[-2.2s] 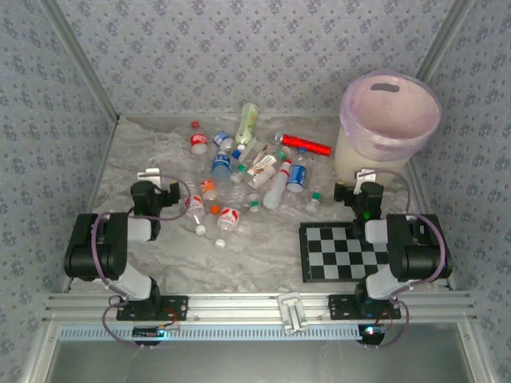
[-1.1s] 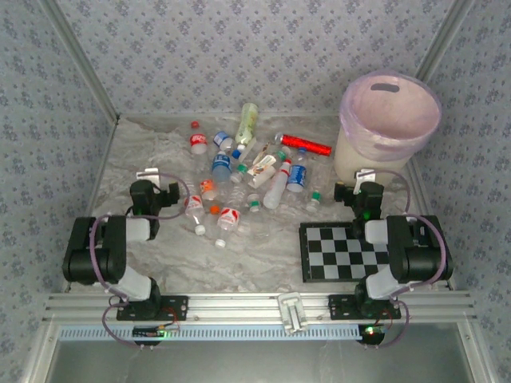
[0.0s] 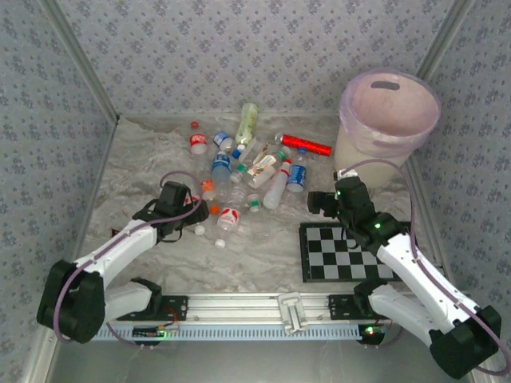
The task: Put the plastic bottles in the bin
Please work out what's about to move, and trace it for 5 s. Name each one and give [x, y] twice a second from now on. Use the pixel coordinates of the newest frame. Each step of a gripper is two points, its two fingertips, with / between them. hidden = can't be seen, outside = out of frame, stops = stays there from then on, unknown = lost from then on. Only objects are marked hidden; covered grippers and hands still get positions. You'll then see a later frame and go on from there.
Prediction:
clear bottle with red and white label: [192, 204] [193, 198] [211, 169] [224, 171] [277, 141] [355, 89] [396, 99] hidden hidden hidden hidden
bottle with orange cap and label: [208, 188] [208, 188] [208, 188] [208, 188] [208, 188] [208, 188] [208, 188] [208, 188] [208, 188] [208, 188] [197, 190]
robot's left gripper: [181, 216]/[202, 209] [182, 216]/[195, 212] [202, 194]/[213, 195] [220, 196]/[228, 200] [220, 193]/[233, 199] [217, 192]/[236, 196] [214, 192]/[234, 195] [208, 193]/[228, 196] [207, 195]/[227, 197] [204, 198]/[226, 200] [188, 185]/[213, 180]
robot's right gripper: [314, 195]/[344, 196] [300, 195]/[327, 192] [243, 168]/[264, 163] [229, 156]/[248, 154] [238, 151]/[250, 150] [358, 78]/[377, 79] [418, 74]/[437, 78] [392, 105]/[406, 107] [381, 128]/[392, 129] [370, 130]/[396, 133] [386, 99]/[423, 103]

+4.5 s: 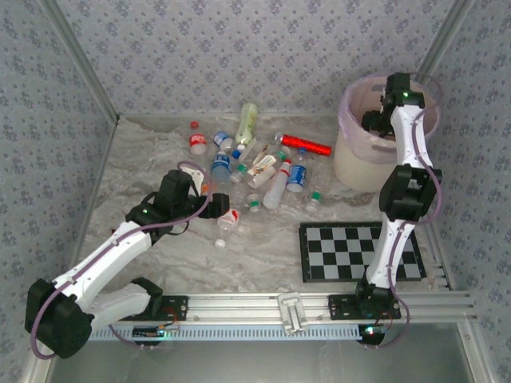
bottle with orange cap and label: [208, 188] [197, 190] [187, 193] [178, 197] [164, 200] [167, 198] [169, 195] [172, 192] [178, 189] [189, 184] [222, 173]
robot's left gripper: [204, 198]/[226, 199] [187, 185]/[213, 180] [187, 179]/[208, 172] [181, 205]/[202, 198] [152, 215]/[173, 205] [161, 220]/[176, 213] [174, 203]/[183, 200] [150, 210]/[173, 199] [170, 212]/[184, 206] [190, 198]/[201, 196] [236, 186]/[243, 186]
robot's right gripper: [369, 130]/[396, 133] [386, 98]/[423, 102] [365, 134]/[403, 139] [348, 164]/[381, 167] [348, 168]/[381, 171] [343, 166]/[375, 168] [310, 167]/[333, 164] [287, 178]/[309, 173] [295, 183]/[319, 180] [282, 178]/[302, 176] [253, 170]/[271, 170]

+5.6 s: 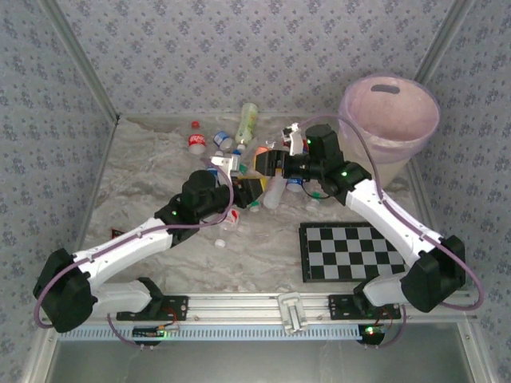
bottle with orange cap and label: [262, 160] [288, 152] [360, 126] [398, 113] hidden hidden hidden hidden hidden hidden hidden
white bin with pink liner: [383, 132] [383, 132] [383, 132] [383, 132] [382, 136] [380, 146] [378, 155] stops
robot's left gripper: [257, 180]/[264, 181] [249, 179]/[265, 182] [212, 174]/[235, 175] [191, 190]/[213, 189] [188, 194]/[211, 192] [191, 197]/[214, 195] [193, 195]/[216, 192] [188, 190]/[213, 184] [182, 164]/[203, 157] [192, 169]/[208, 163] [195, 166]/[205, 163]
robot's right gripper: [254, 162]/[270, 163] [280, 154]/[292, 155] [392, 118]/[408, 121] [393, 106]/[406, 107] [369, 140]/[380, 140] [361, 169]/[371, 170] [357, 175]/[369, 177] [367, 148]/[399, 154] [359, 148]/[390, 154] [340, 172]/[365, 175] [327, 178]/[348, 181]

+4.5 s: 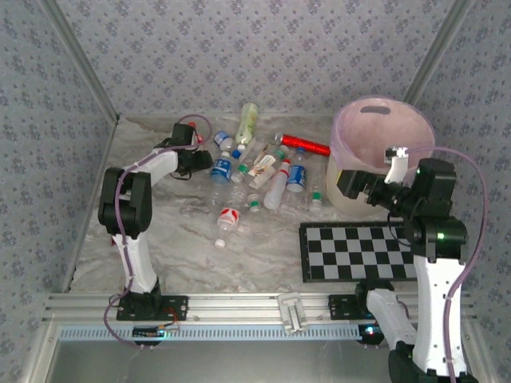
cola bottle with red cap: [196, 148] [195, 145] [220, 132] [265, 163] [273, 168] [279, 161] [290, 154] [321, 145] [351, 135] [361, 138] [357, 149]
robot's left gripper: [192, 169]/[207, 163] [195, 166]/[205, 163] [211, 159]/[221, 159] [250, 189]/[259, 192] [255, 195]/[264, 199] [260, 190]/[269, 195] [259, 174]/[281, 185] [211, 148]/[239, 148] [211, 171]/[238, 172] [206, 172]/[232, 172] [202, 184]/[229, 185]
robot's right gripper: [340, 173]/[364, 176] [325, 178]/[346, 180] [273, 159]/[293, 155] [264, 149]/[284, 149] [276, 137]/[296, 141] [279, 135]/[291, 138] [303, 116]/[311, 119] [392, 82]/[405, 84] [383, 95]/[395, 97] [364, 125]/[374, 128] [356, 141]/[367, 145]

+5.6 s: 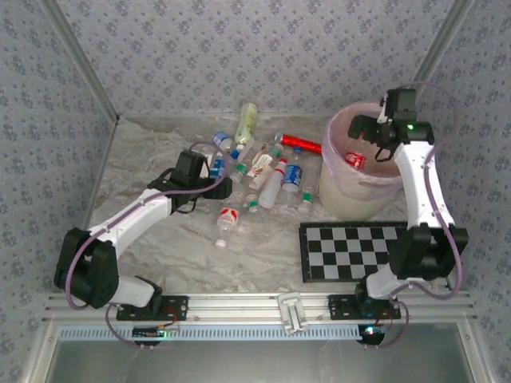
large blue-label bottle with white cap: [215, 177] [215, 177] [215, 177] [225, 169] [235, 160] [246, 155] [254, 154] [258, 153] [317, 122] [373, 140] [366, 160]
robot's left gripper: [201, 183]/[227, 185] [199, 187]/[224, 187] [200, 190]/[222, 189] [205, 189]/[217, 188] [210, 169]/[222, 170] [235, 170]/[244, 173] [242, 170]/[251, 174] [239, 168]/[256, 176] [234, 170]/[255, 178] [229, 185]/[250, 192] [223, 195]/[245, 201]
robot's right gripper: [357, 130]/[387, 139] [358, 131]/[391, 139] [347, 149]/[380, 151] [344, 153]/[377, 154] [329, 144]/[359, 144] [260, 134]/[285, 132] [255, 133]/[271, 135] [261, 131]/[272, 134] [327, 100]/[341, 102] [382, 120]/[399, 123] [366, 142]/[381, 144]

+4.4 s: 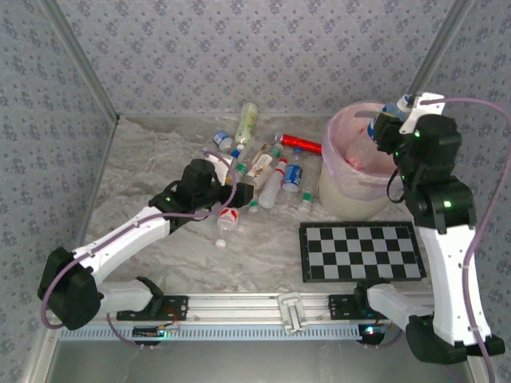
large blue-label bottle with white cap: [374, 135] [366, 160] hidden hidden hidden [361, 168] [361, 168] [361, 168] [361, 168] hidden hidden
pale green bottle: [247, 125] [247, 125] [246, 125] [245, 125] [244, 125] [244, 125] [244, 125] [244, 125] [244, 125] [241, 136] [239, 148]
robot's left gripper: [230, 181]/[252, 188] [223, 195]/[245, 201] [223, 195]/[245, 201] [221, 194]/[243, 200] [213, 196]/[239, 201] [208, 157]/[231, 157] [228, 127]/[245, 126] [232, 129]/[248, 128] [235, 135]/[246, 135] [228, 109]/[240, 110] [223, 168]/[234, 172]
robot's right gripper: [385, 115]/[403, 119] [369, 138]/[384, 140] [363, 158]/[376, 161] [357, 161]/[377, 166] [359, 152]/[391, 159] [360, 141]/[393, 150] [351, 156]/[383, 163] [351, 161]/[384, 166] [353, 164]/[386, 169] [352, 163]/[385, 167] [301, 153]/[326, 152]

